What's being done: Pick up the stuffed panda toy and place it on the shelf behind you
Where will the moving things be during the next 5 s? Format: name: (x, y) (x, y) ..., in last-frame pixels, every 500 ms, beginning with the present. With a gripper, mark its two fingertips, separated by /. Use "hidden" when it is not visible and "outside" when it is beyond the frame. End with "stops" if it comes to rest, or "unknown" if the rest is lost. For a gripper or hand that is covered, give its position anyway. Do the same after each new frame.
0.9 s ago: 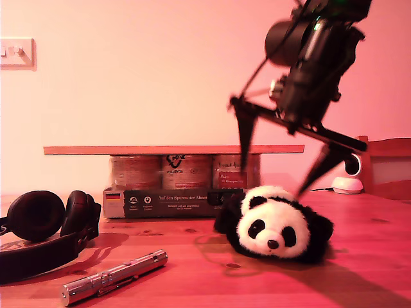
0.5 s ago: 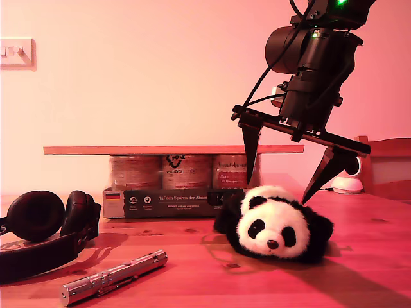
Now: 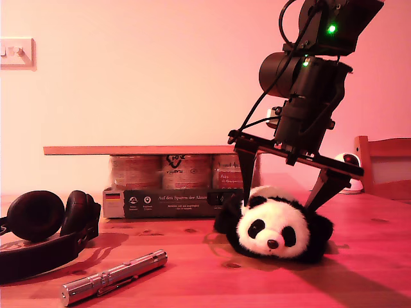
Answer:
stuffed panda toy: (274, 226) (275, 226) (266, 226) (252, 190) (244, 154) (228, 108) (220, 86) (215, 51) (214, 52) (214, 93) (217, 123)
black robot gripper: (245, 207)/(300, 220) (246, 219)/(300, 231) (253, 212)/(282, 222) (248, 175)/(269, 183) (240, 138)/(261, 143) (224, 92)/(248, 99) (216, 70)/(240, 79) (212, 39)/(233, 48) (210, 44)/(229, 53) (210, 84)/(227, 91) (206, 109)/(227, 114)

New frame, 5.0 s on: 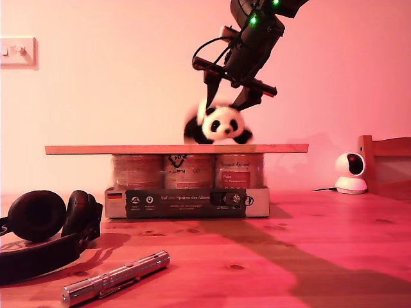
stuffed panda toy: (217, 124) (218, 130) (217, 130) (214, 131) stops
black robot gripper: (206, 110)/(227, 115) (202, 92)/(225, 100) (217, 92)/(223, 94) (217, 86)/(222, 87) (221, 75)/(225, 75) (234, 31)/(237, 31) outside outside outside (351, 25)/(355, 26) (380, 41)/(383, 43)

